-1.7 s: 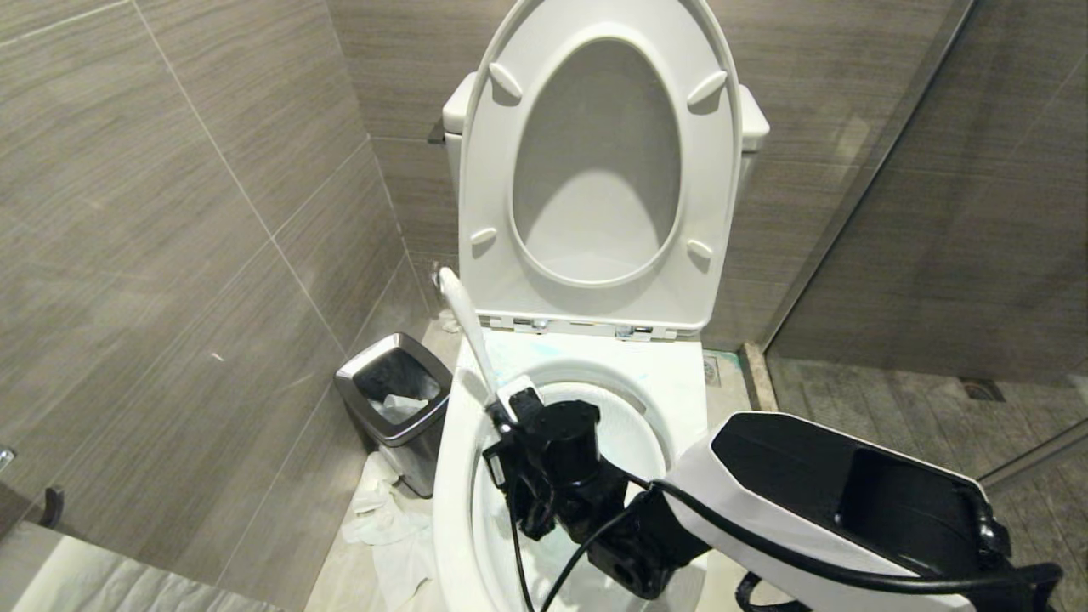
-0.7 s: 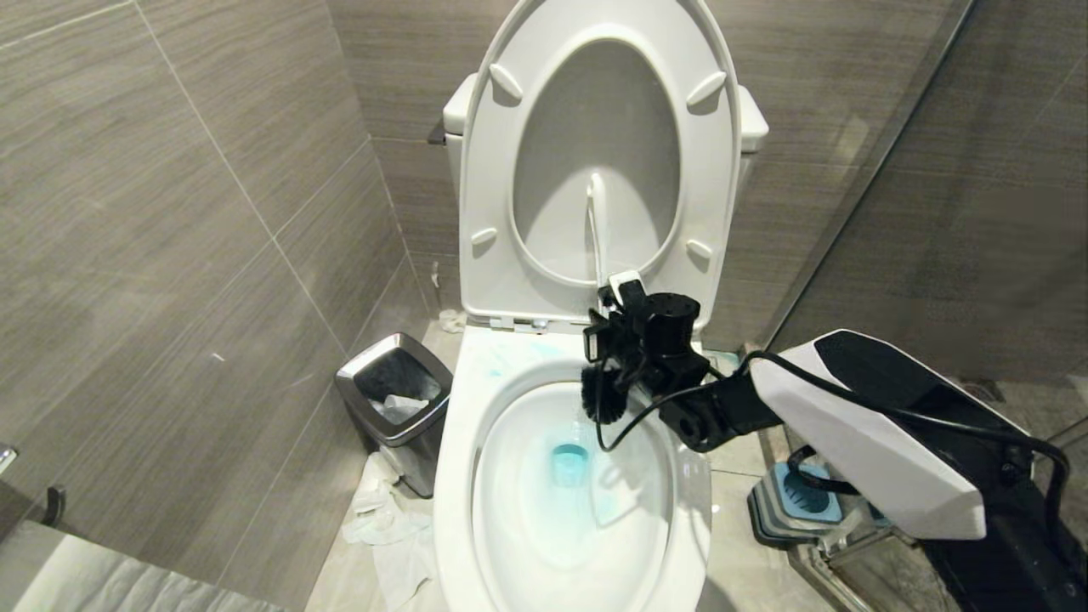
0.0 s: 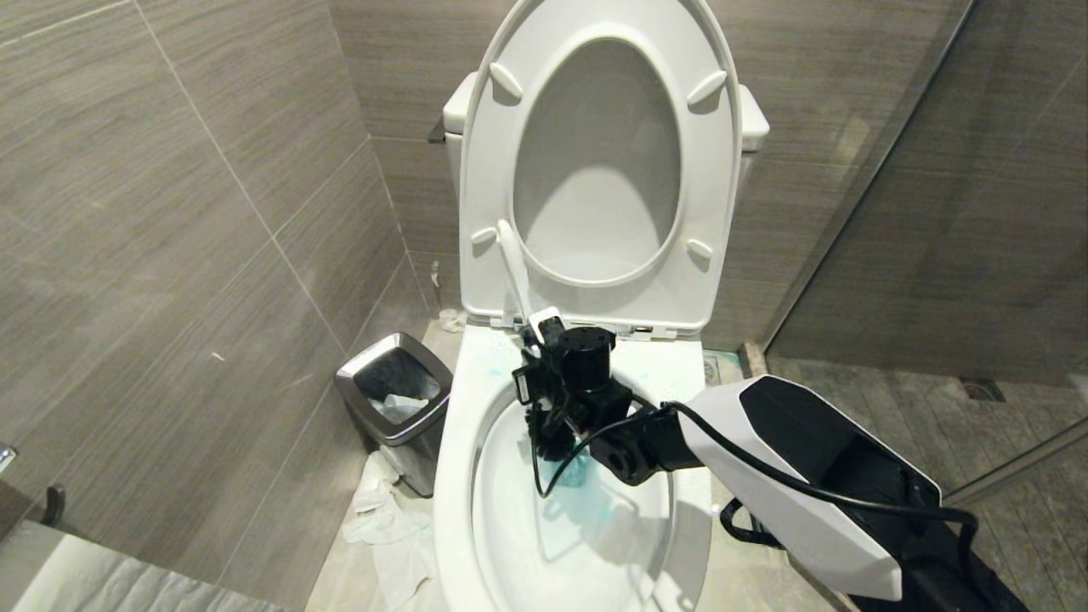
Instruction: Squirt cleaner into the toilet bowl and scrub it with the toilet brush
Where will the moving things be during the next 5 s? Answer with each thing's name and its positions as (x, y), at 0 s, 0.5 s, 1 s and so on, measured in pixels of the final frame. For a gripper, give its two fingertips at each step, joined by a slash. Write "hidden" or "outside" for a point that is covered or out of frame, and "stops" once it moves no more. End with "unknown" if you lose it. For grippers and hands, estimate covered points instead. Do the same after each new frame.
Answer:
white toilet brush with black bristles: (532, 340) (519, 397) (542, 371) (586, 349) (637, 330) (687, 311) (763, 317) (846, 328) (929, 339) (902, 352) (867, 359)
right gripper: (524, 355)/(541, 348) (511, 411)/(528, 403) (532, 387)/(551, 377) (572, 369)/(594, 362) (616, 355)/(644, 352) (661, 341)/(694, 342) (736, 342)/(768, 346) (819, 348)/(848, 353) (902, 353)/(928, 359) (878, 361)/(902, 366) (848, 367)/(874, 372)

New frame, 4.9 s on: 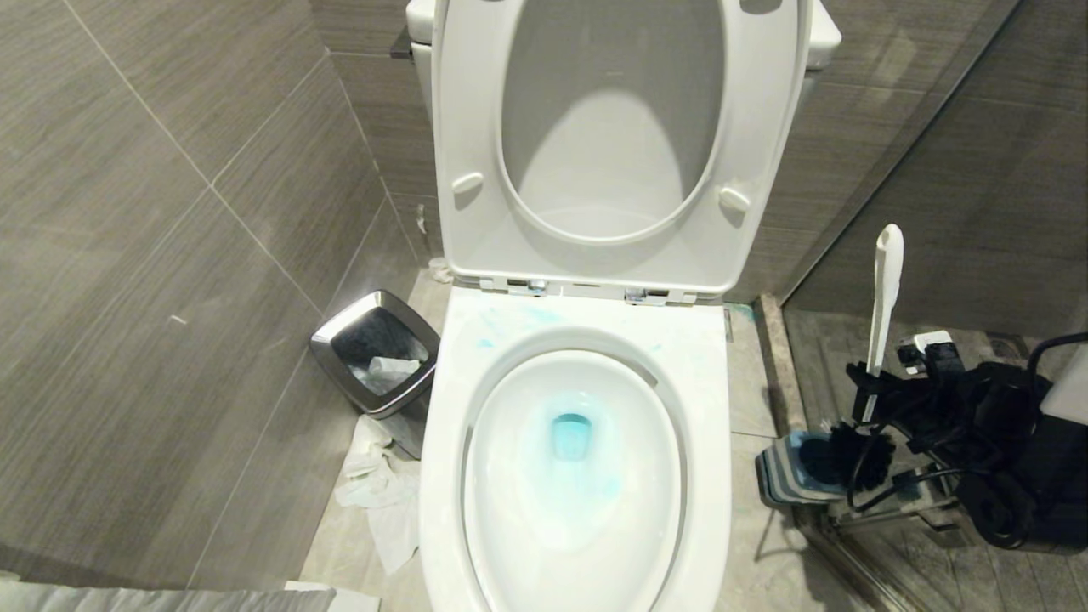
white toilet brush with black bristles: (867, 359) (864, 359) (862, 351) (861, 348) (873, 368) (884, 386) (891, 393) (898, 397) (901, 403) (901, 417) (903, 418)
right gripper: (848, 367)/(874, 372) (848, 366)/(872, 371) (846, 358)/(869, 363) (844, 356)/(868, 362) (843, 381)/(864, 379) (845, 412)/(861, 403) (845, 432)/(861, 419) (842, 440)/(865, 425) (843, 433)/(906, 422) (865, 434)/(941, 425) (894, 411)/(981, 403)

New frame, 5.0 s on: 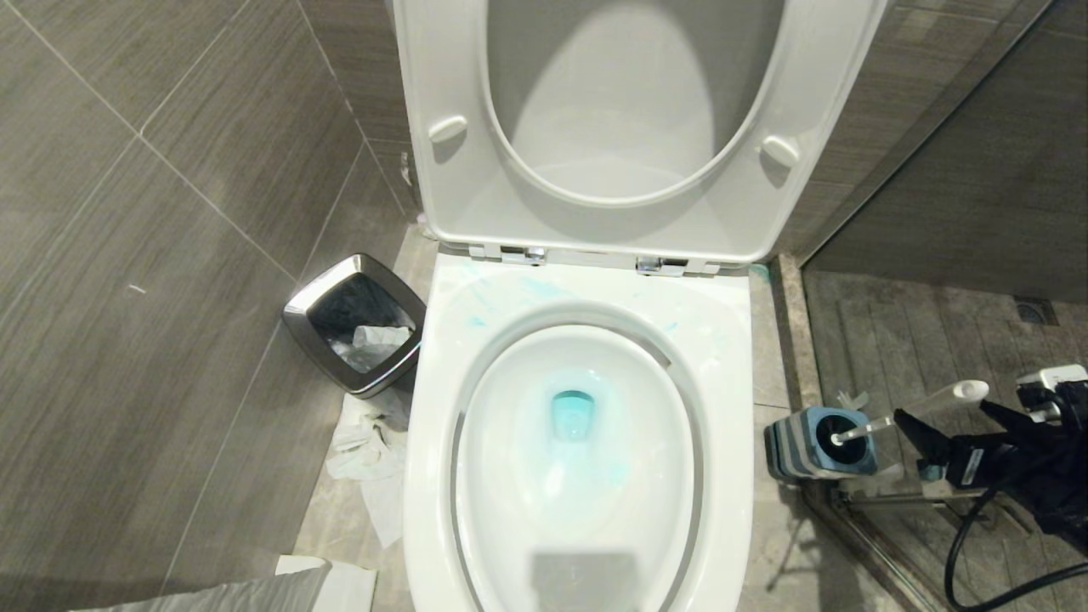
right gripper: (894, 411)/(981, 403) (911, 407)/(1003, 393) (928, 403)/(1026, 384) (964, 345)/(1027, 330) (1004, 278)/(1025, 270) (1046, 258)/(1061, 249) outside outside outside outside outside

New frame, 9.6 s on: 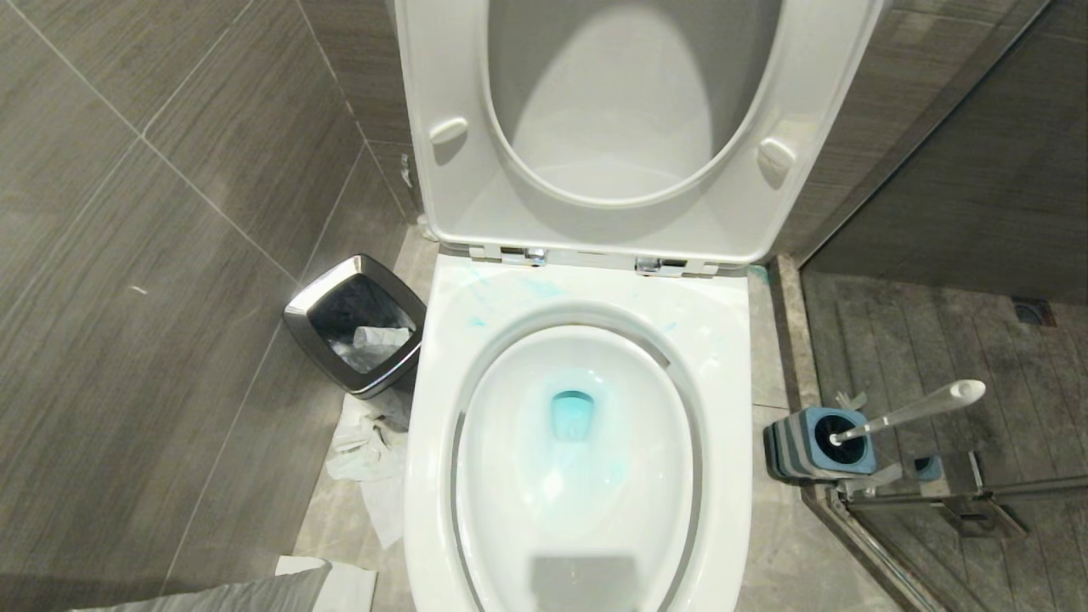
white toilet brush with black bristles: (903, 418) (903, 418) (903, 418) (903, 418) (903, 418) (914, 414) (926, 411) (933, 409) stops

